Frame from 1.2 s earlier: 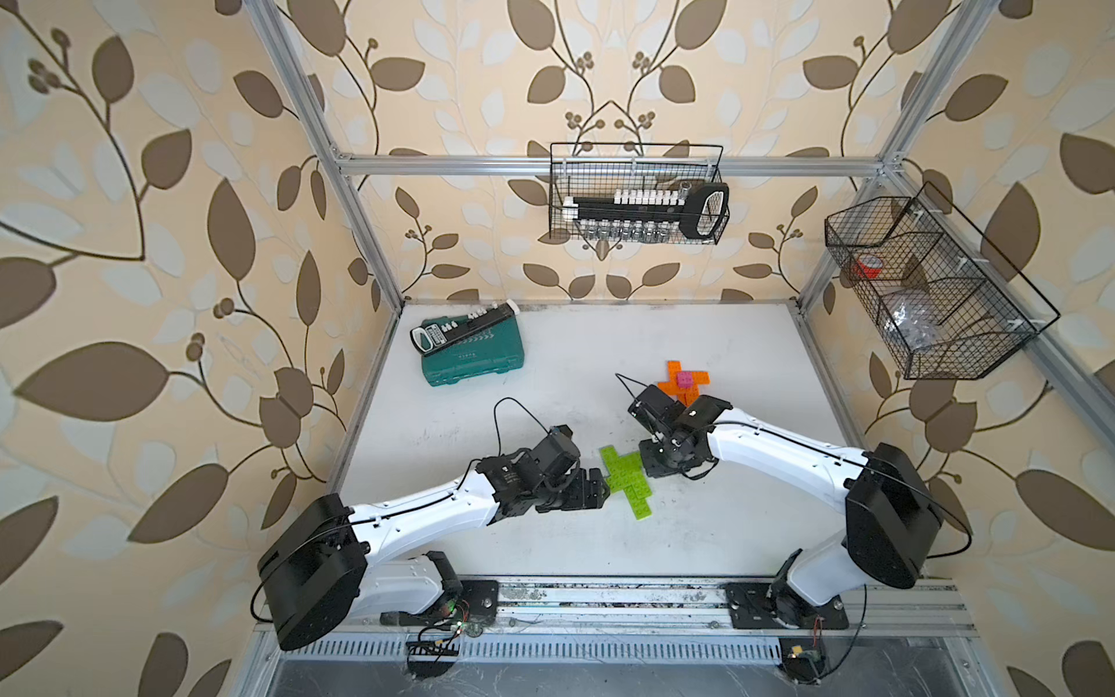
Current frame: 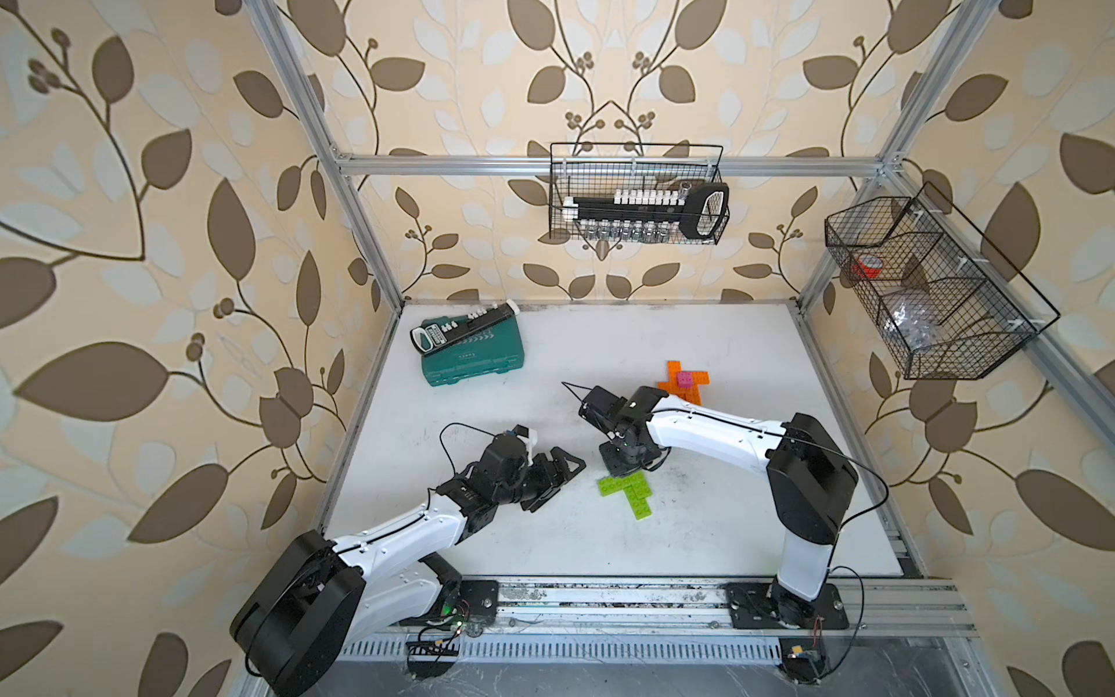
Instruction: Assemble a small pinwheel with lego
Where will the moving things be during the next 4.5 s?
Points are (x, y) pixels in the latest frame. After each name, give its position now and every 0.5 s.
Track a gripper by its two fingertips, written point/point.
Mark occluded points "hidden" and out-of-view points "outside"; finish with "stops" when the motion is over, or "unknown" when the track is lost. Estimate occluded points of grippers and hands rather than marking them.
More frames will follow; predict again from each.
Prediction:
green lego pinwheel: (627, 481) (627, 481) (627, 481) (627, 481) (627, 481) (630, 472) (638, 450) (643, 432) (637, 431) (631, 429)
robot's left gripper: (559, 486)/(583, 464) (560, 488)/(584, 466) (560, 488)/(584, 467) (560, 486)/(585, 465) (558, 487)/(585, 468) (547, 474)/(580, 458) (542, 446)/(577, 429) (538, 427)/(572, 408) (536, 427)/(571, 409) (477, 397)/(522, 388)
robot's right gripper: (621, 468)/(631, 464) (624, 469)/(633, 465) (622, 470)/(631, 466) (622, 470)/(631, 466) (622, 472)/(631, 468) (622, 471)/(632, 468) (640, 441)/(651, 440) (635, 418)/(645, 418) (618, 418)/(646, 419) (666, 380)/(709, 382)

